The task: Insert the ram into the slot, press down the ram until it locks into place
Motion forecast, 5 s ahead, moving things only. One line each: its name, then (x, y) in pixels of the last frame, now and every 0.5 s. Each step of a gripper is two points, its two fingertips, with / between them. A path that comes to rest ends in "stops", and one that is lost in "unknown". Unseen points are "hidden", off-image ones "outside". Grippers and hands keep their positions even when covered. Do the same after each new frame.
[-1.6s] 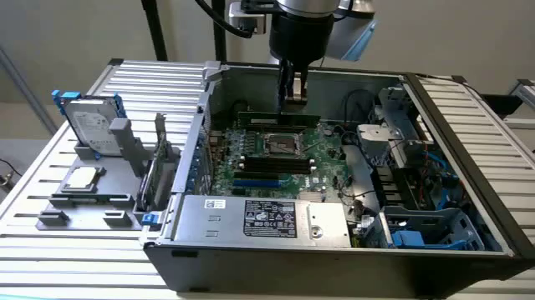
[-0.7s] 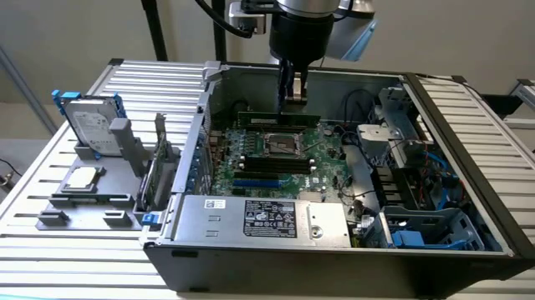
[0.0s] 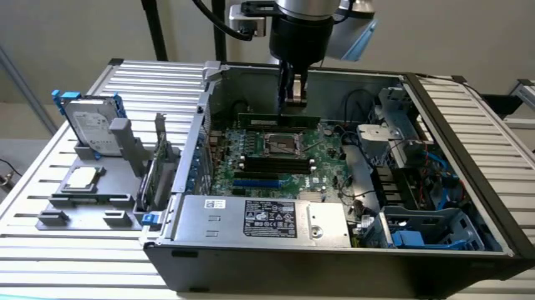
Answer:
green RAM stick: (278, 122) (280, 126) (283, 130) (285, 134) (284, 138) (284, 141) (283, 145) (283, 147) (282, 150) (282, 152) (281, 154)
gripper: (283, 119)/(283, 120) (284, 123)/(284, 125) (286, 128)/(287, 129) (288, 132)/(288, 133) (288, 136)/(288, 137) (287, 140)/(288, 141) (287, 142)/(287, 144) (287, 145)/(287, 146) (286, 147)/(286, 148) (285, 149)/(286, 151) (285, 152)/(285, 154)

